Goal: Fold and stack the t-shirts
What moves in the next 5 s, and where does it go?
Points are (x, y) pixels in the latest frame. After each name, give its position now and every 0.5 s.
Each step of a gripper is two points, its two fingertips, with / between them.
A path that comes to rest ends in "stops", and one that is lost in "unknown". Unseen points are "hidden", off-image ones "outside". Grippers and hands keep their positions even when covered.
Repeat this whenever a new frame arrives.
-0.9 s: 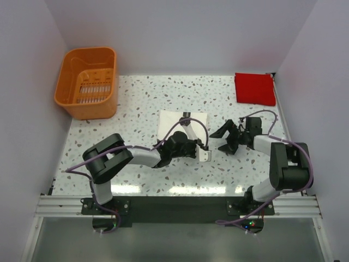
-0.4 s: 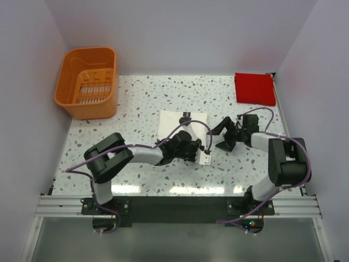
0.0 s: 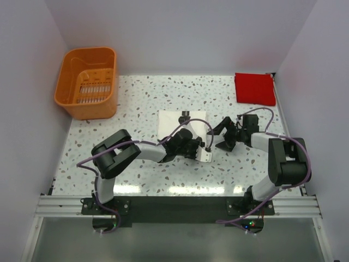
white t-shirt with black print: (183, 127) (182, 126) (182, 125) (182, 125) (181, 123) (197, 108) (219, 93) (226, 87) (233, 82) (239, 77) (244, 74)
robot's left gripper: (202, 146)/(201, 153) (204, 147)/(204, 147) (205, 143)/(205, 143) (205, 142)/(205, 142) (202, 137)/(201, 143) (185, 121)/(188, 139) (178, 123)/(182, 140) (175, 124)/(180, 140) stops
robot's right gripper: (207, 133)/(215, 145) (207, 132)/(215, 144) (202, 129)/(208, 141) (194, 121)/(199, 132) (196, 126)/(196, 126) (209, 102)/(210, 102) (230, 84)/(231, 83) (236, 73)/(237, 73) (239, 73)/(240, 73) (242, 66)/(243, 65) (244, 63)/(245, 63)

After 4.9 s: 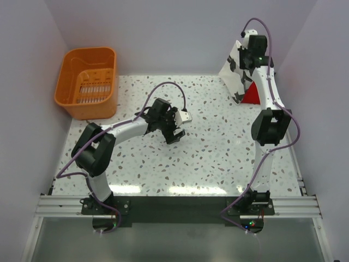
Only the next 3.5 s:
white t-shirt with black print: (243, 74) (248, 72) (252, 73) (254, 77) (255, 82) stops
robot's left gripper: (174, 125)/(179, 140) (174, 126)/(179, 142) (175, 125)/(180, 141) (175, 125)/(180, 141) (175, 125)/(180, 141) (172, 123)/(178, 137) (155, 89)/(166, 100) (135, 111)/(149, 119)
robot's right gripper: (244, 64)/(245, 63) (246, 61)/(247, 61) (257, 63)/(258, 63) (261, 66)/(262, 66) (261, 70)/(274, 66) (257, 71)/(275, 64) (243, 70)/(262, 66) (222, 126)/(237, 121)

